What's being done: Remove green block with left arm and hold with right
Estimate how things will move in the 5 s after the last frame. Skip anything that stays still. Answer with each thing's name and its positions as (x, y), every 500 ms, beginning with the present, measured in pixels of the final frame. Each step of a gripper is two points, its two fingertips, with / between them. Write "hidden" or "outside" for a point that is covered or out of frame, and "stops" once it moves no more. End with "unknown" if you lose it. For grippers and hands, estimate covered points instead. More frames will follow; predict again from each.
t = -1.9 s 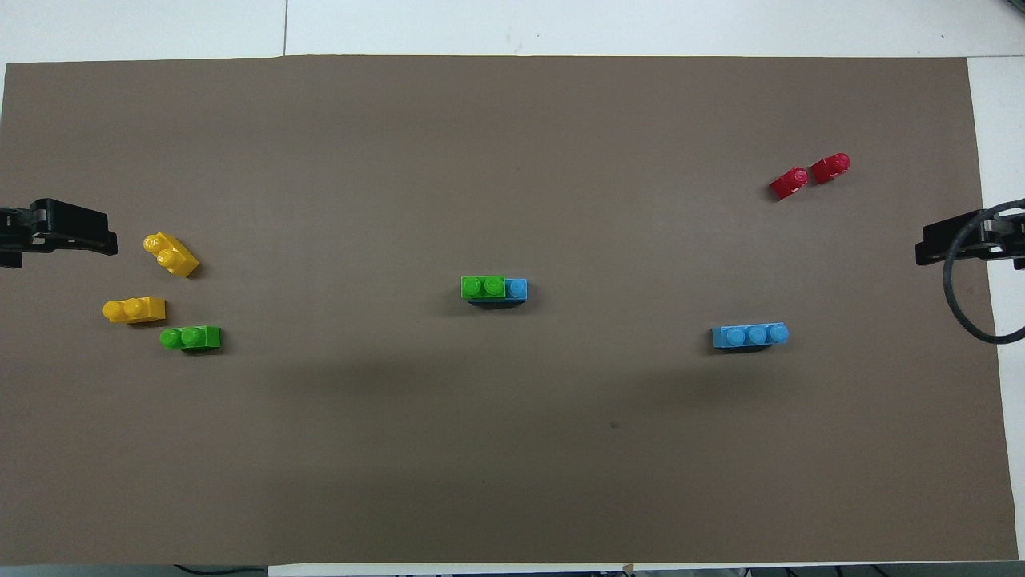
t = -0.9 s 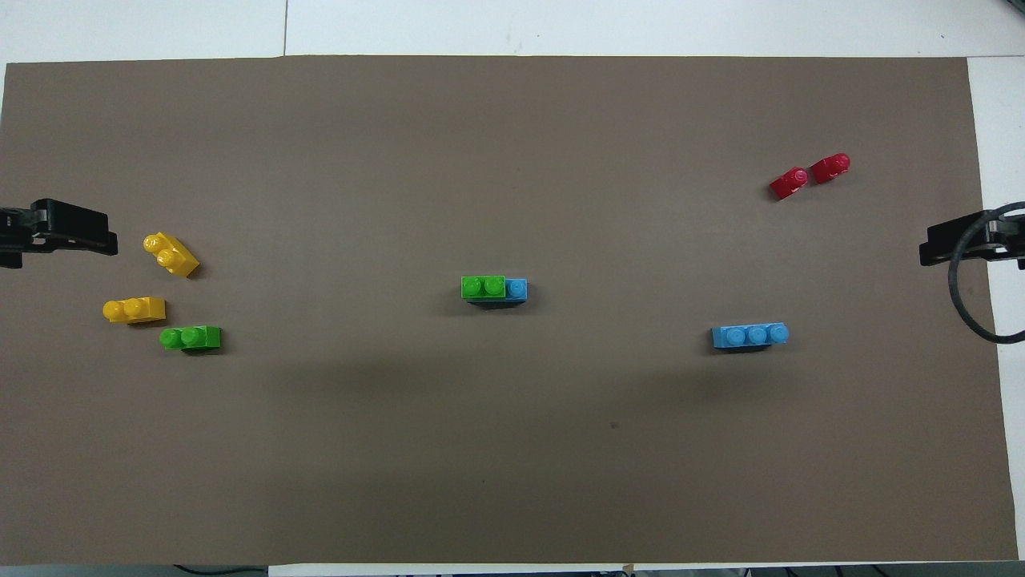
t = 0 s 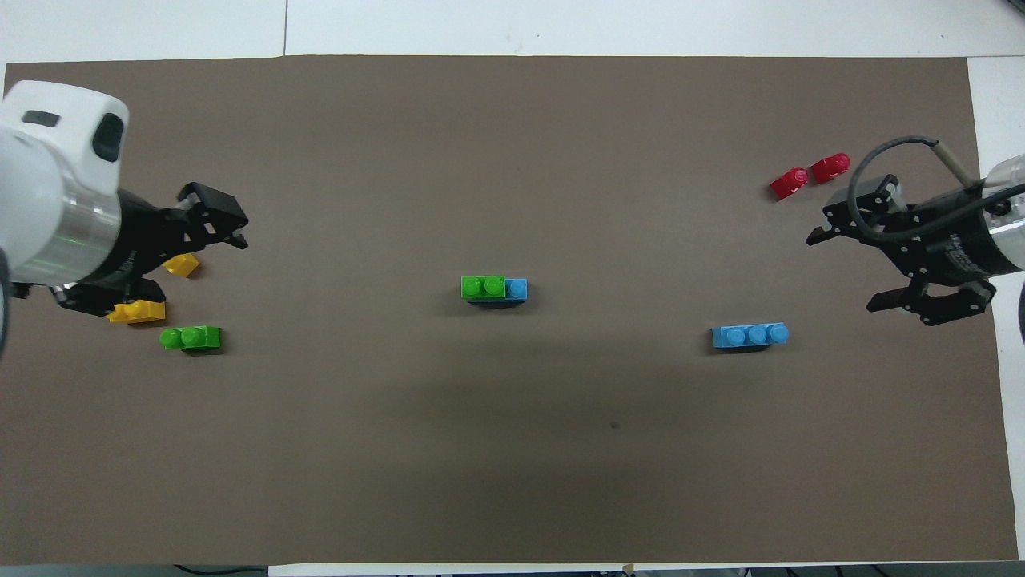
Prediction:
robot's left gripper: (223, 238)/(146, 284) (362, 267)/(322, 344) (416, 285)/(407, 366) (436, 289)/(441, 362) (455, 270)/(468, 336) (461, 266)/(475, 328) (464, 268)/(478, 327) (468, 263)/(483, 319) stops
robot's right gripper: (875, 299)/(817, 240) (741, 321)/(710, 250) (678, 325)/(658, 259) (623, 321)/(610, 258) (597, 318)/(589, 258) (570, 311)/(567, 254) (543, 319)/(541, 262) (527, 320)/(528, 264) (521, 314)/(522, 263) (514, 307)/(515, 270) (509, 290)/(510, 270)

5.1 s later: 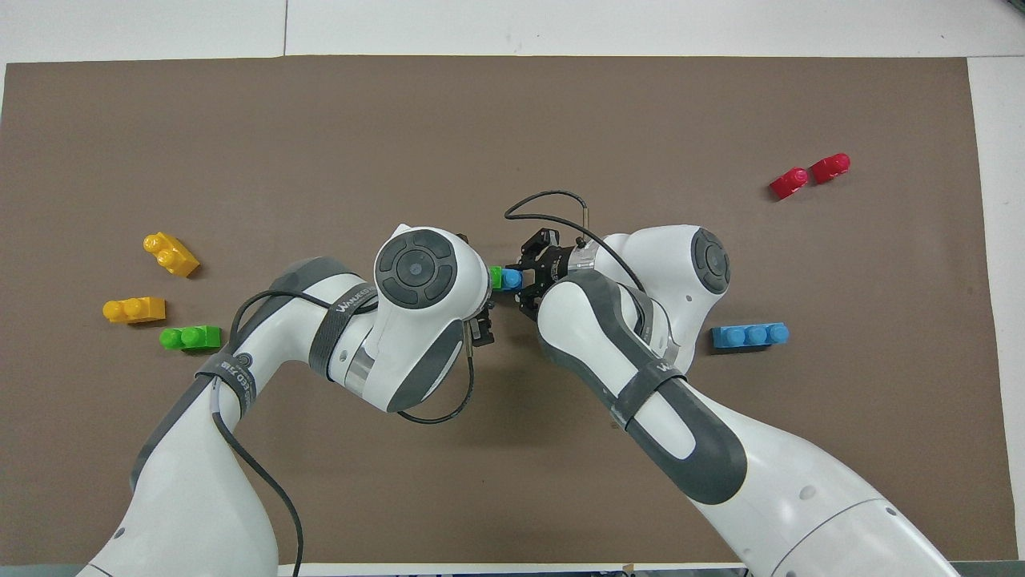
green block: (482, 279) (481, 279) (477, 276) (453, 261) (406, 257) (366, 255) (279, 282) (252, 279) (244, 276) (238, 273) (235, 272)
long blue block: (492, 280) (492, 282) (490, 279) (489, 274) (493, 270) (510, 267) (665, 236) (687, 233) (711, 234) (722, 241) (727, 251)
robot's left gripper: (466, 262)/(481, 318) (466, 268)/(472, 291) (464, 264)/(470, 287) (438, 251)/(445, 274) (390, 248)/(396, 273) (323, 250)/(318, 274) (275, 264)/(264, 285) (248, 258)/(237, 278) (238, 255)/(226, 272) stops
robot's right gripper: (510, 290)/(510, 270) (510, 293)/(510, 273) (508, 289)/(508, 269) (508, 284)/(509, 263) (511, 279)/(511, 258) (571, 254)/(560, 235) (699, 218)/(682, 208) (705, 223)/(692, 207) (748, 231)/(743, 210) (738, 252)/(735, 231) (747, 262)/(745, 242)

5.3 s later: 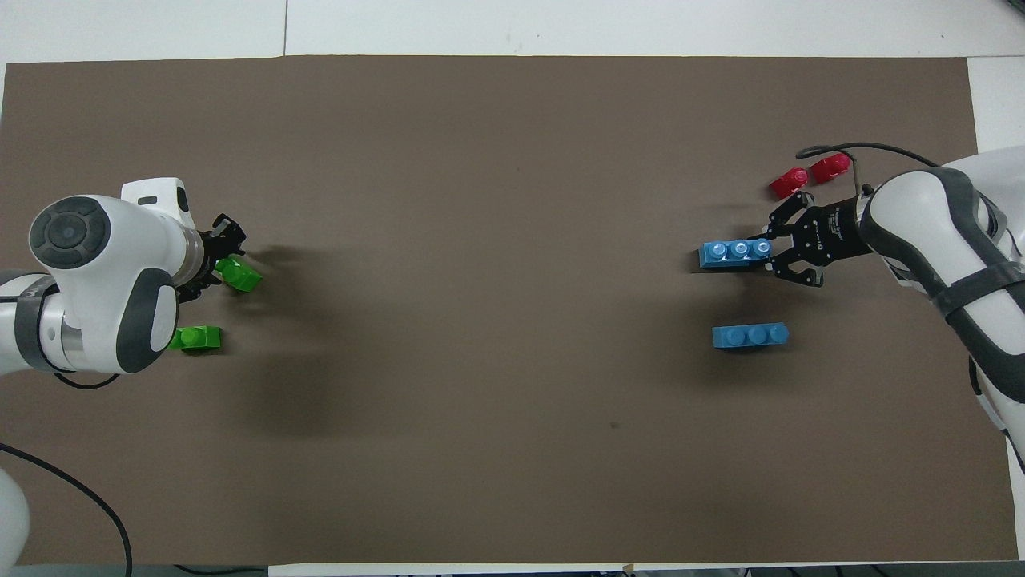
robot's left gripper: (238, 241)/(208, 280) (221, 217)/(186, 265) (186, 190)/(141, 241) (141, 197)/(66, 231) (112, 262)/(19, 276) (114, 277)/(22, 289) (120, 279)/(33, 293) (125, 275)/(40, 291) (115, 268)/(27, 284) (106, 270)/(15, 280) unknown
robot's right gripper: (754, 266)/(752, 246) (755, 269)/(752, 249) (760, 282)/(754, 238) (782, 271)/(775, 210) (832, 251)/(821, 182) (897, 253)/(857, 195) (959, 273)/(891, 245) (984, 272)/(899, 259) (970, 266)/(883, 257) (987, 265)/(897, 257) unknown

